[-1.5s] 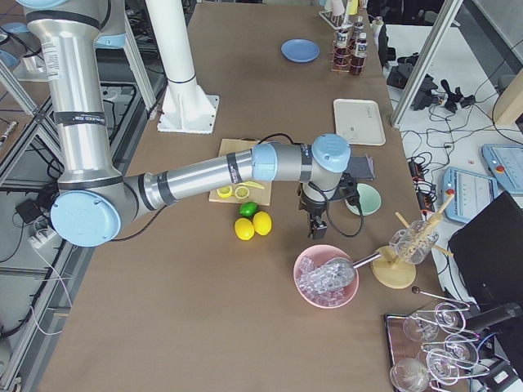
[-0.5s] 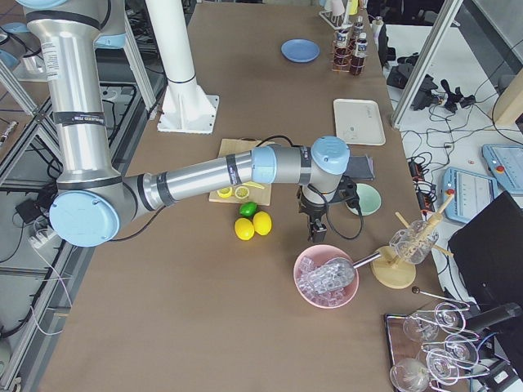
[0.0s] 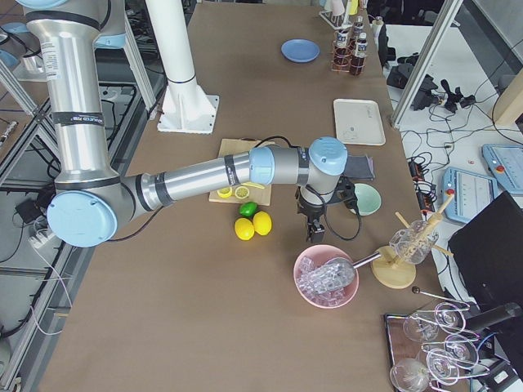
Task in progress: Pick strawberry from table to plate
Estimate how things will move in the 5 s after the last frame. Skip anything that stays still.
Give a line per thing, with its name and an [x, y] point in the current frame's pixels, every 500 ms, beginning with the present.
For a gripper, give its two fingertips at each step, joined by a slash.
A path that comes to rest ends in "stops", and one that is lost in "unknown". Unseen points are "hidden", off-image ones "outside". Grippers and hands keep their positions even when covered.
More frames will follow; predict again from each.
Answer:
blue plate: [300, 51] [300, 51] [300, 51] [300, 51] [300, 51] [300, 51] [300, 51] [300, 51] [302, 52] [305, 56] [307, 61]
robot's left gripper: outside outside outside outside/[300, 0] [305, 16]/[304, 23] [303, 33]/[302, 39] [302, 37]/[302, 43] [302, 39]/[302, 43] [302, 43]/[302, 44] [305, 44]/[305, 44] [304, 48]/[304, 48]
robot's right gripper: [300, 214]/[309, 240] [300, 215]/[309, 241] [299, 215]/[308, 241] [299, 216]/[309, 242] [299, 217]/[308, 243] [298, 217]/[308, 243] [298, 216]/[307, 242] [298, 216]/[307, 242] [298, 215]/[307, 241] [300, 210]/[309, 235] [302, 191]/[308, 212]

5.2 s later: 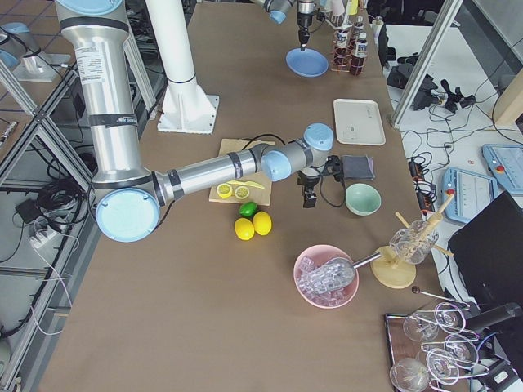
blue plate: [307, 62] [297, 77] [287, 91] [280, 102] [279, 105] [278, 108] stops
robot's left gripper: [302, 51]/[302, 52] [294, 66]/[294, 66] [282, 83]/[282, 83] [274, 91]/[274, 91] [273, 93]/[273, 94] [272, 92]/[274, 94] [279, 84]/[282, 86] [297, 58]/[298, 62] [302, 39]/[302, 43] stops
robot's right gripper: [300, 185]/[306, 206] [298, 172]/[303, 191] [301, 167]/[306, 183] [301, 169]/[306, 185] [301, 172]/[304, 181] [302, 173]/[304, 179] [304, 155]/[306, 161] [286, 116]/[286, 122] [276, 105]/[276, 110] stops

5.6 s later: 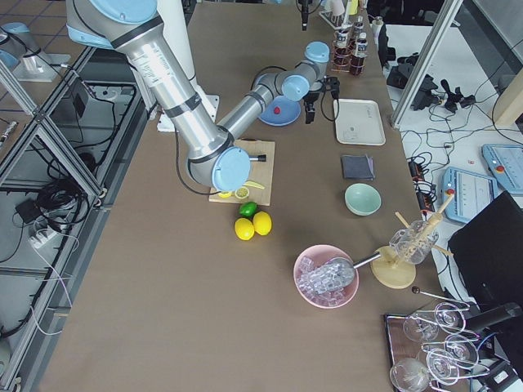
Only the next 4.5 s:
robot's left gripper: [304, 26]/[304, 30] outside/[307, 4] outside outside outside outside outside outside outside outside
robot's right gripper: [306, 107]/[308, 124] [325, 154]/[331, 174] [324, 222]/[335, 247] [309, 258]/[320, 287] [305, 263]/[316, 293] [308, 261]/[319, 291] [309, 256]/[320, 286] [306, 257]/[316, 287] [303, 253]/[312, 283] [300, 254]/[309, 284]

